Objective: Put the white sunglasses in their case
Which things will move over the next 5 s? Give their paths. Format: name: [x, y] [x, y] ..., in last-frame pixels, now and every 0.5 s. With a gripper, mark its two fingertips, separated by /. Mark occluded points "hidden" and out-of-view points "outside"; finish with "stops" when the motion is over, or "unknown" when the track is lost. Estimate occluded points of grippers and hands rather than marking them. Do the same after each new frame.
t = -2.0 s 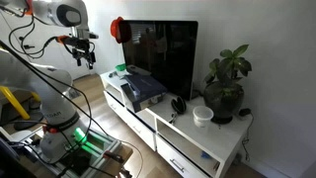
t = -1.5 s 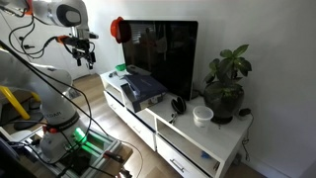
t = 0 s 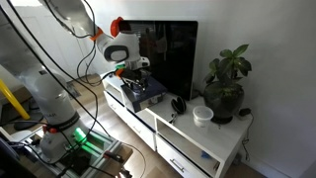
white sunglasses: [173, 118] [173, 118] [173, 118] [173, 118] [173, 118] [173, 118] [173, 118] [173, 118] [173, 118] [173, 117] [169, 112]
gripper: [144, 92]/[133, 88] [145, 94]/[134, 90] [160, 104]/[148, 102] [171, 112]/[159, 109] [172, 112]/[160, 109] [175, 113]/[164, 111] [177, 118]/[166, 115] [176, 118]/[171, 117] [175, 118]/[173, 117] [175, 117]/[173, 116] [172, 112]/[171, 112]

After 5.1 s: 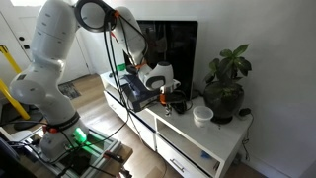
white sunglasses: [168, 110] [171, 106] [173, 102] [176, 104] [178, 105] stops
gripper: [171, 110]/[169, 110] [173, 99]/[171, 99] [174, 100]/[173, 100] [177, 101]/[176, 102] [177, 101]/[176, 101] [175, 104]/[174, 104] [176, 104]/[173, 106] [175, 104]/[173, 105] [174, 104]/[174, 104] stops

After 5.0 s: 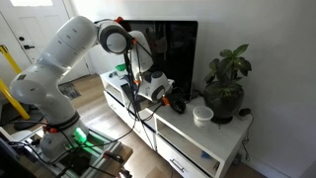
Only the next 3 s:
gripper: [173, 103]/[173, 103] [169, 107]/[169, 107] [168, 107]/[168, 107] [167, 104]/[167, 104] [167, 101]/[166, 101] [170, 98]/[163, 97] [173, 94]/[163, 92]

